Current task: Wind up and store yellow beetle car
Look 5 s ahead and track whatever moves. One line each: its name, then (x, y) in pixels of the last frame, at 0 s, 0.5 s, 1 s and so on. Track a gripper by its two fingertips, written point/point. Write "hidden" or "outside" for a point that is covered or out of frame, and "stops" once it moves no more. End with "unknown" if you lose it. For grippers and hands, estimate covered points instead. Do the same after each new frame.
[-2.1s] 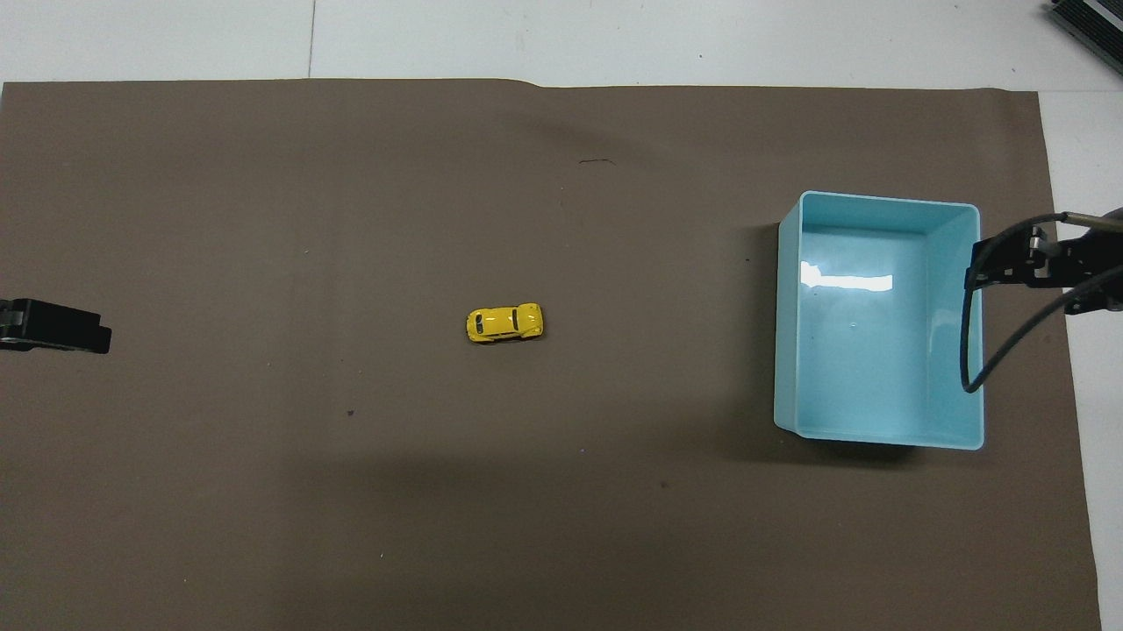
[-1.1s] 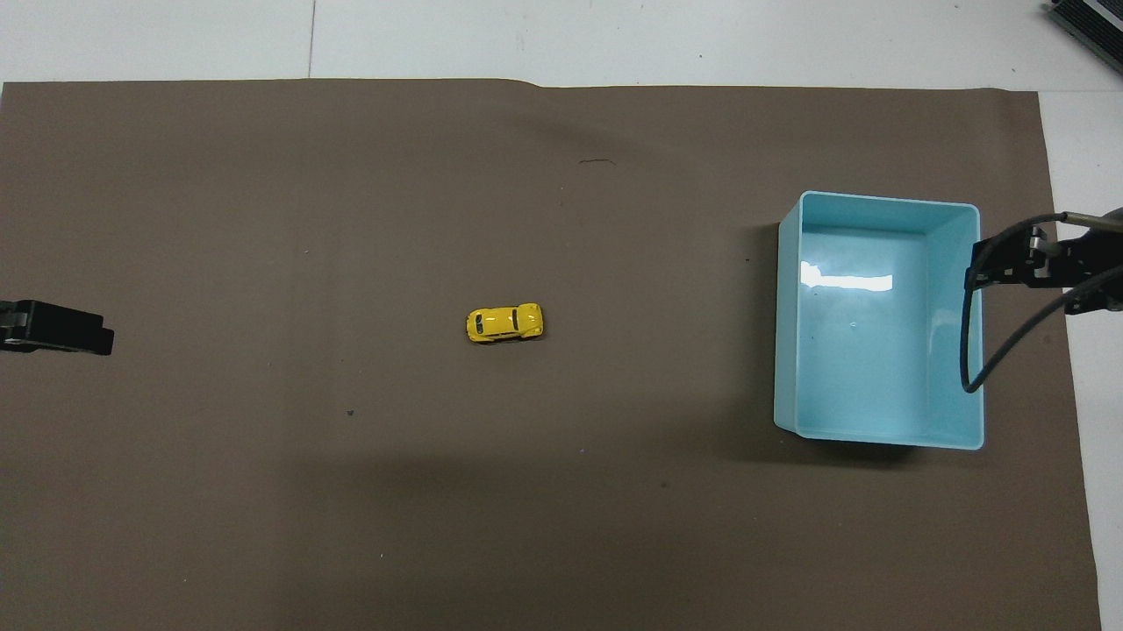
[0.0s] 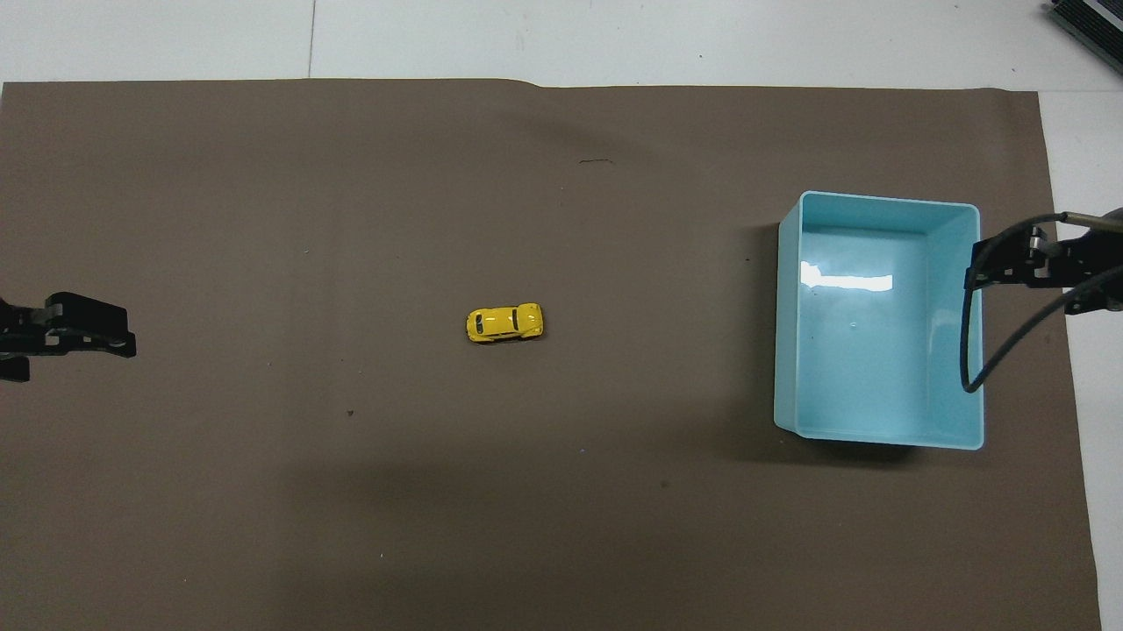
yellow beetle toy car: (505, 323) (505, 323) (505, 323) (505, 323) (505, 323) (505, 323) (505, 323) (506, 320) (507, 316) (503, 315) (470, 318)
robot's left gripper: (122, 344)/(20, 368) (177, 332)/(94, 393) (207, 305)/(169, 390) (264, 277)/(266, 361) (357, 272)/(374, 345) (448, 272)/(472, 335) (477, 274)/(503, 333) (486, 278)/(512, 334) (504, 296)/(515, 323) (504, 297)/(512, 323) (471, 300)/(478, 325)

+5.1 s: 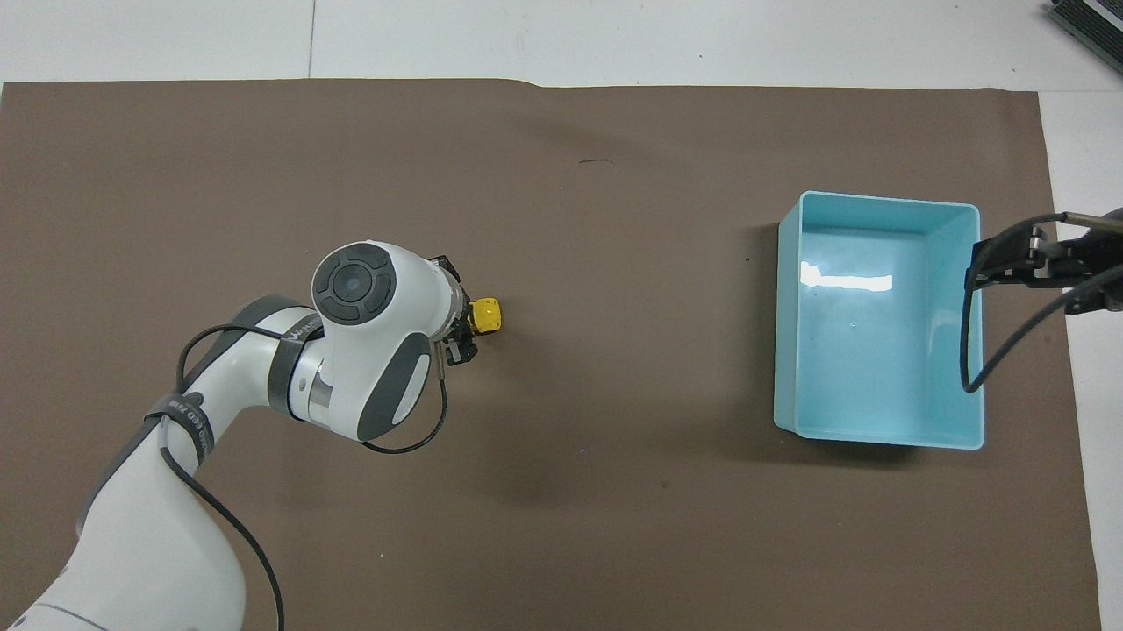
yellow beetle toy car: (463, 319) (436, 321) (449, 318) (520, 309) (662, 289) (732, 279) stops
robot's left gripper: (462, 300)/(469, 326) (427, 302)/(433, 328) (421, 300)/(429, 333) (419, 261)/(432, 323) (419, 247)/(432, 311) (415, 231)/(426, 296) (398, 217)/(394, 288) (355, 225)/(325, 294) (318, 244)/(265, 298) (264, 268)/(192, 295) (213, 286)/(130, 289)
robot's right gripper: (1069, 301)/(974, 280) (1068, 300)/(973, 280) (1068, 301)/(973, 280) (1064, 305)/(969, 285) (1065, 306)/(970, 285) (1030, 315)/(943, 273) (941, 322)/(881, 255) (841, 333)/(807, 262) (770, 325)/(755, 257) (754, 312)/(747, 250) (743, 303)/(734, 244)

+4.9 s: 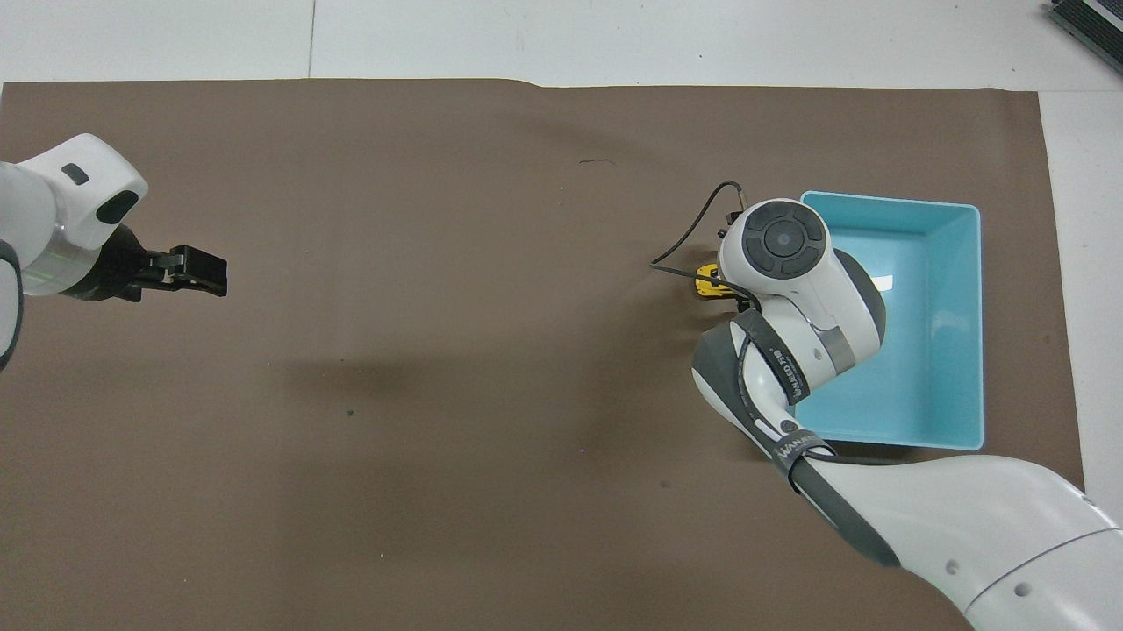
yellow beetle toy car: (732, 279) (729, 279) (707, 280) (711, 261) (734, 260) (780, 258) (877, 258) (926, 265) (938, 282) (911, 299) (885, 315)
robot's left gripper: (216, 285)/(134, 290) (181, 299)/(89, 298) (144, 323)/(42, 321) (126, 327)/(18, 325) (115, 328)/(7, 327) (126, 339)/(20, 339) stops
robot's right gripper: (744, 302)/(735, 243) (739, 291)/(733, 260) (718, 290)/(709, 259) (716, 278)/(705, 245) (753, 270)/(733, 236) (803, 261)/(774, 230) (898, 255)/(860, 232) (945, 257)/(905, 240) (954, 278)/(914, 266) (921, 296)/(884, 288) (897, 306)/(862, 302)

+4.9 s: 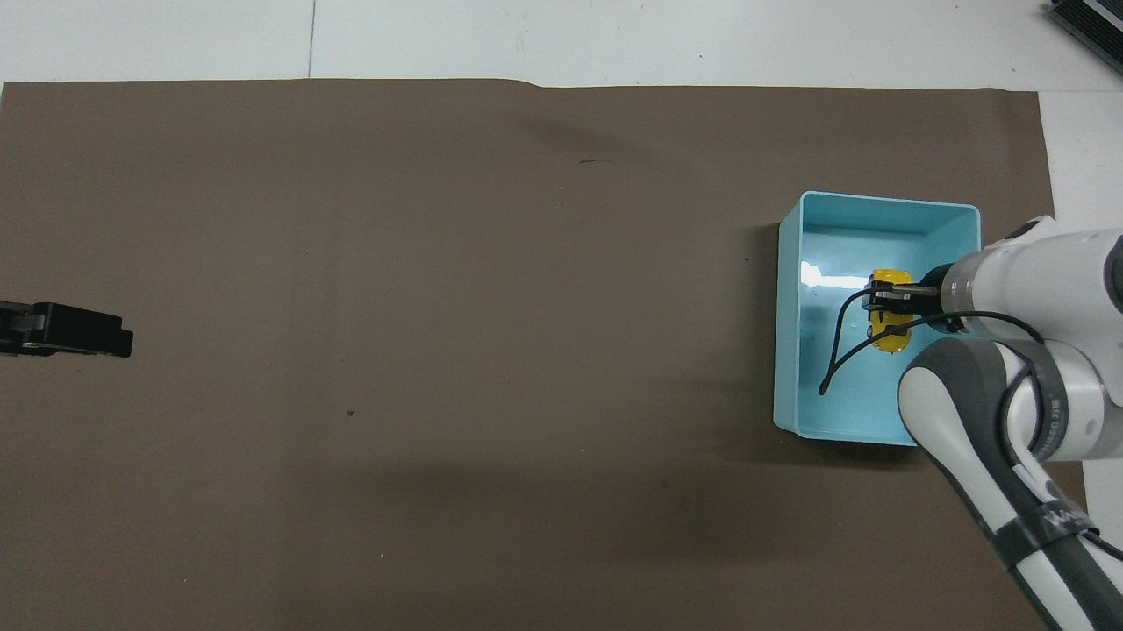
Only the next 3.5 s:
yellow beetle toy car: (891, 310) (866, 327) (855, 335) stops
robot's right gripper: (905, 305)/(869, 301) (880, 320)/(847, 321) (871, 327)/(837, 330) (917, 296)/(853, 300) (972, 274)/(899, 268) (1041, 290)/(954, 279) (1069, 303)/(977, 286) (1091, 301)/(997, 282)

